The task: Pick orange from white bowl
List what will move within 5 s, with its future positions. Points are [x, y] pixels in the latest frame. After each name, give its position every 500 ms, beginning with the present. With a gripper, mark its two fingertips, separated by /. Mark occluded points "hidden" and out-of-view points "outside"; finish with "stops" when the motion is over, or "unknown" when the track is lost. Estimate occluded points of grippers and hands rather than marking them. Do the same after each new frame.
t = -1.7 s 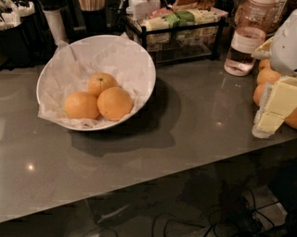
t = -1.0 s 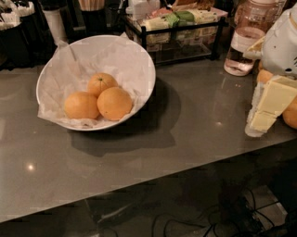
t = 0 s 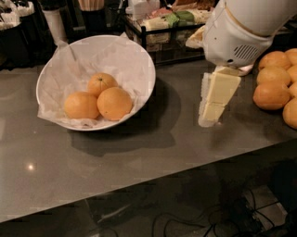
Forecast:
robot gripper: [206, 124]/[187, 45] [185, 118]/[162, 35] [161, 110]/[139, 28] [137, 100]/[118, 23] [112, 91]/[97, 17] [108, 84]/[98, 29] [107, 87]/[98, 38] [105, 97]/[99, 48] [104, 107]/[100, 62] [106, 113]/[107, 72] [114, 112]/[120, 74]

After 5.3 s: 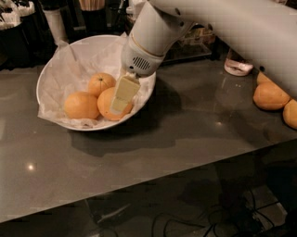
orange with green stem: [103, 87] [103, 87] [101, 86] [100, 86] [99, 87] [99, 86] [100, 86] [99, 86] [98, 86] [96, 86] [95, 85]
robot gripper: [116, 112]/[123, 77] [112, 111]/[121, 80] [108, 112]/[118, 82] [104, 115]/[115, 84] [102, 120]/[113, 87] [102, 123]/[113, 88] [103, 124]/[114, 88] [108, 120]/[118, 88] [107, 119]/[117, 89] [104, 120]/[114, 90] [101, 121]/[111, 91]

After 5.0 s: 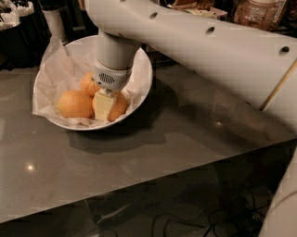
large orange: [110, 105] [108, 103] [108, 104] [109, 95] [112, 69] [115, 36] [103, 28] [91, 41] [100, 38] [115, 44] [105, 48]
orange with green stem: [95, 85] [98, 86] [99, 87] stops
robot gripper: [101, 121]/[111, 91] [99, 123]/[111, 90] [99, 124]/[111, 90] [100, 115]/[111, 81] [102, 91]/[111, 55] [100, 61]/[115, 15] [84, 56]/[102, 4] [73, 76]/[94, 9] [86, 84]/[105, 0] [103, 87]/[105, 6] [94, 91]/[95, 9]

